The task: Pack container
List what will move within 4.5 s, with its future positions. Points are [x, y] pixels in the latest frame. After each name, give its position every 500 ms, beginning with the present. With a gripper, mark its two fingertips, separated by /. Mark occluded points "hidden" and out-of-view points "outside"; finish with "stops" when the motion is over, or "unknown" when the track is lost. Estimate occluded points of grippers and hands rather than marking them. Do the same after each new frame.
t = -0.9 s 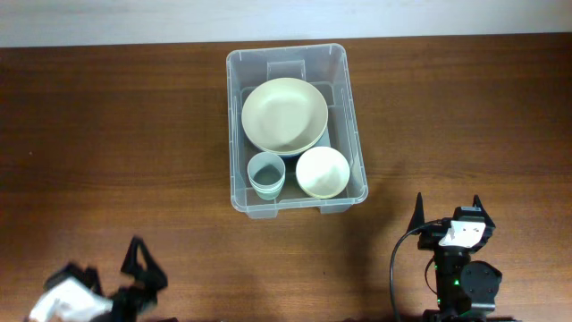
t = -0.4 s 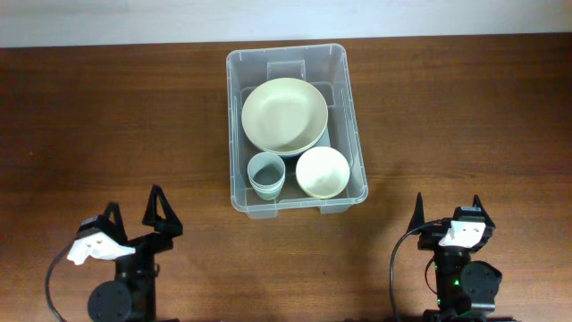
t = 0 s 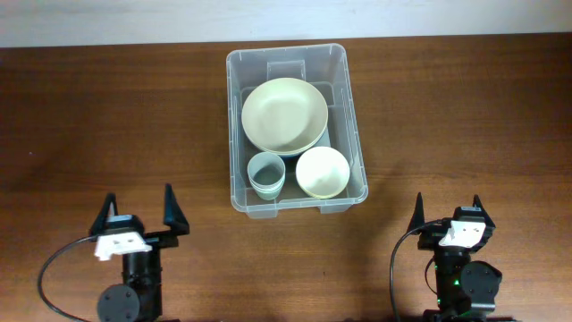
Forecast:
robot's left gripper: [114, 191]/[168, 185] [119, 188]/[176, 187] [121, 197]/[176, 193] [105, 206]/[158, 192] [115, 214]/[165, 200] stops

